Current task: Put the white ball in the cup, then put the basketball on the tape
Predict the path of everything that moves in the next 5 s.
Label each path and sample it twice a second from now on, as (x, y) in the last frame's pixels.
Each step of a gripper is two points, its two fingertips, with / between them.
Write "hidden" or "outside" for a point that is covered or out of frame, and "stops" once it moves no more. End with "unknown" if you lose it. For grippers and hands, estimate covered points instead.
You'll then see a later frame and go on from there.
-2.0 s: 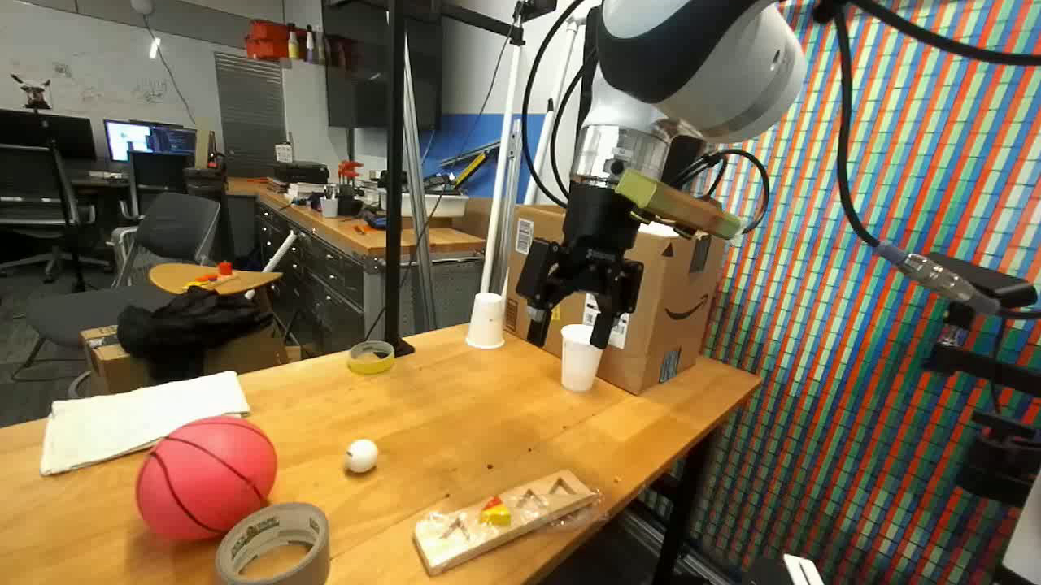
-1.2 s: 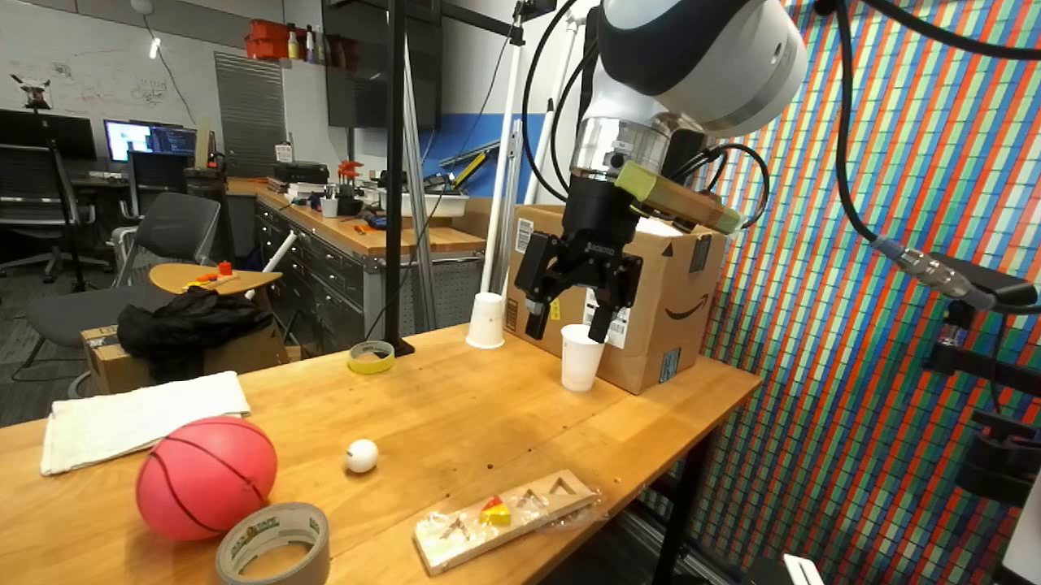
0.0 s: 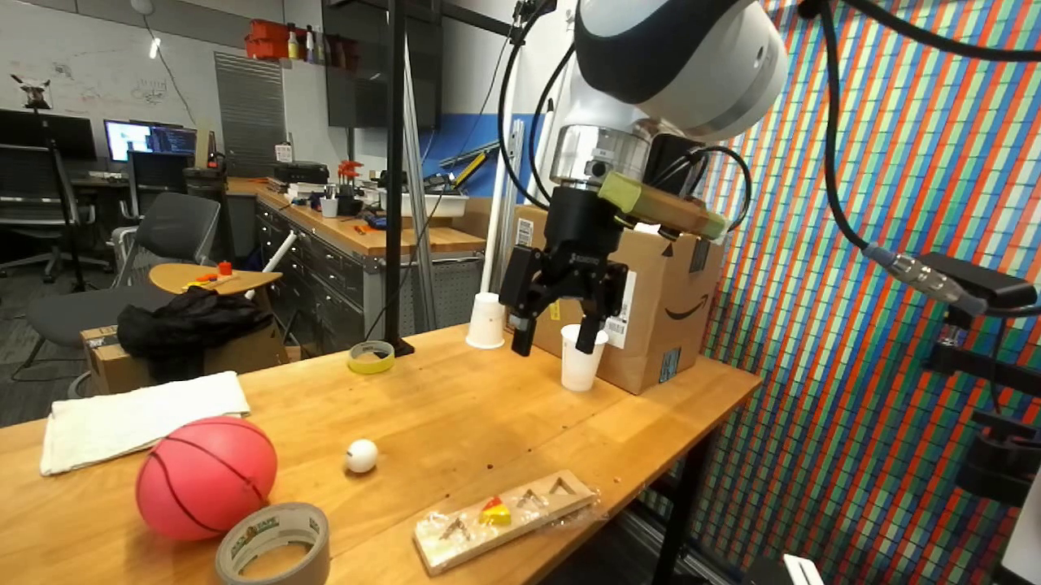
gripper: (583, 350)/(525, 354) (508, 350)/(442, 364) (413, 341)/(342, 355) (392, 342)/(331, 358) (405, 362)/(351, 383) (410, 391)/(358, 415) (409, 402)/(356, 427) (390, 422)/(333, 452) (383, 434)/(325, 468) (372, 431)/(315, 464) (389, 428)/(337, 460)

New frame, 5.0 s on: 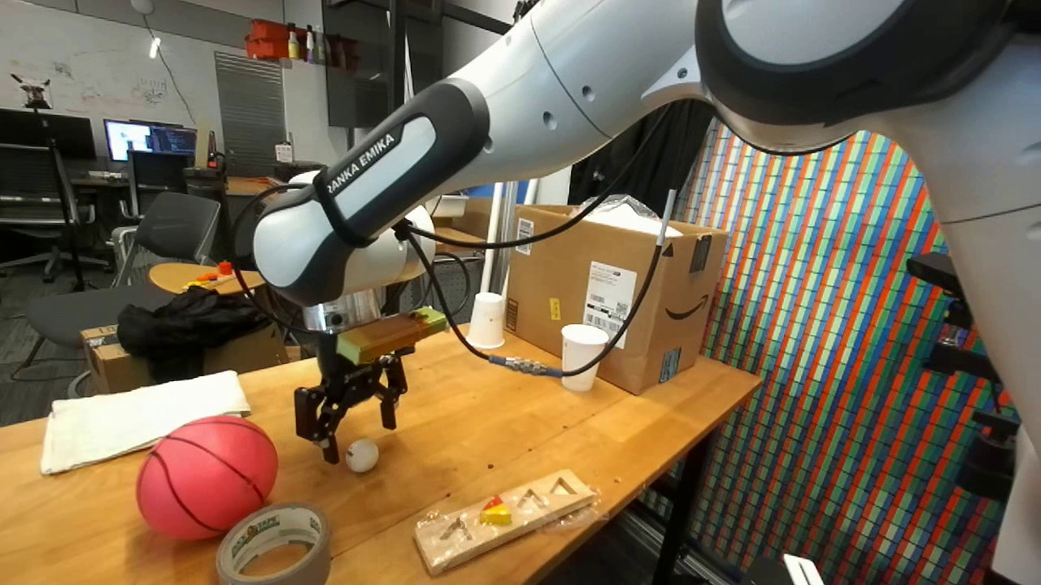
small white ball: (361, 457) (362, 456) (369, 452) (373, 434) (376, 417) (409, 379) (461, 329) (512, 289) (558, 291) (579, 295) (595, 299)
gripper: (389, 428)/(337, 460) (391, 429)/(339, 461) (382, 441)/(353, 460) (379, 444)/(356, 459) (382, 424)/(360, 438) (403, 372)/(382, 383) (457, 316)/(440, 327) (514, 278)/(502, 293) (559, 281)/(549, 296) (584, 281)/(573, 297) (595, 288)/(584, 304)

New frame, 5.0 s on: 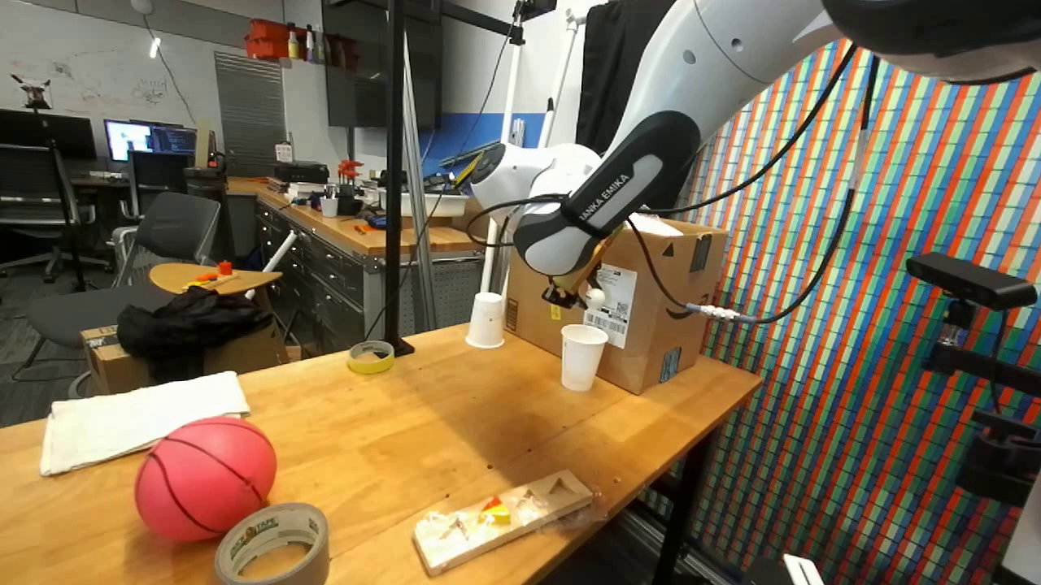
small white ball: (595, 299) (580, 318) (576, 322) (577, 322) (576, 321) hidden hidden hidden hidden hidden hidden
gripper: (595, 288)/(584, 304) (577, 308)/(565, 325) (577, 310)/(565, 328) (578, 310)/(566, 327) (578, 309)/(566, 326) (576, 309)/(563, 326) (580, 296)/(553, 331) (555, 308)/(522, 339) (491, 337)/(443, 361) (417, 363)/(354, 388) (344, 395)/(266, 441)

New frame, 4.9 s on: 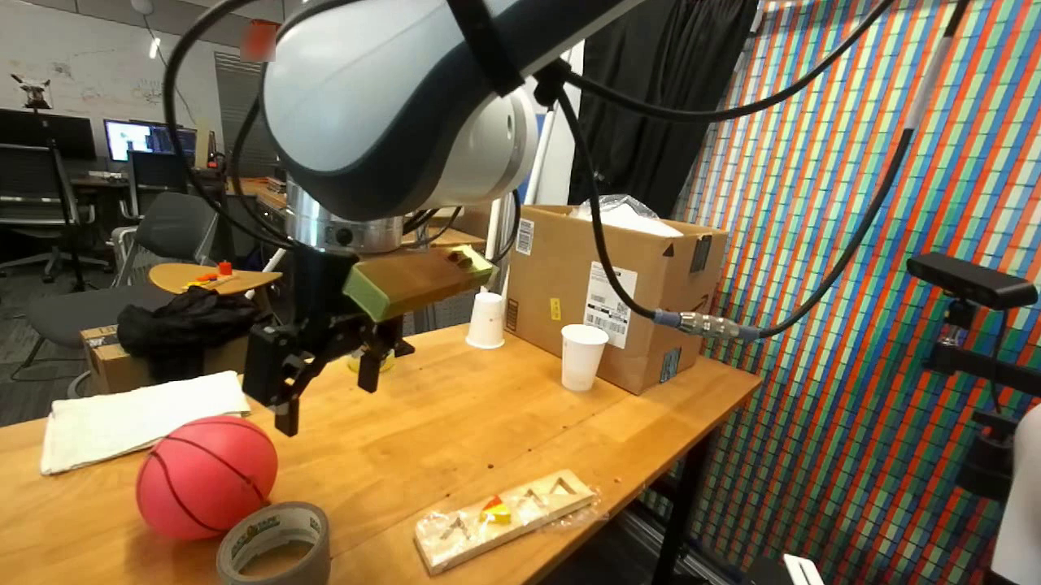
pink toy basketball: (207, 478) (207, 478) (208, 477) (210, 476) (220, 465) (233, 452) (251, 426) (284, 386) (315, 386) (322, 423) (295, 476)
gripper: (367, 388)/(295, 427) (264, 407)/(167, 471) (223, 392)/(132, 456) (209, 416)/(120, 481) (248, 398)/(177, 452) (248, 401)/(202, 435) (249, 398)/(226, 415) (280, 350)/(265, 360) (319, 345)/(303, 356) (325, 381)/(307, 396) (286, 427)/(264, 448)

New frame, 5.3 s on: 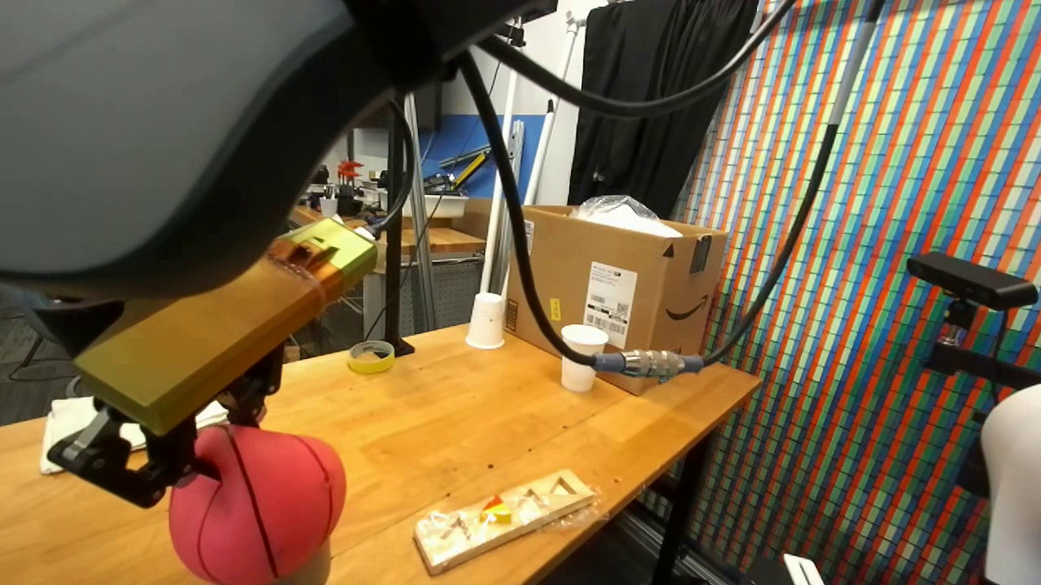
pink toy basketball: (257, 505) (247, 503) (237, 492) (262, 470) (282, 457) (296, 459) (303, 466) (306, 466) (309, 465) (302, 472) (299, 473)
gray duct tape roll: (273, 556) (273, 556) (273, 556) (280, 545) (288, 536) (295, 533) (299, 535) stops
gripper: (252, 444)/(220, 474) (239, 444)/(209, 474) (229, 438)/(201, 467) (257, 419)/(233, 442) (277, 409)/(255, 430) (291, 415)/(270, 435) (304, 415)/(268, 452) (321, 401)/(252, 474) (322, 400)/(252, 473) (319, 387)/(247, 459) (321, 351)/(246, 415)

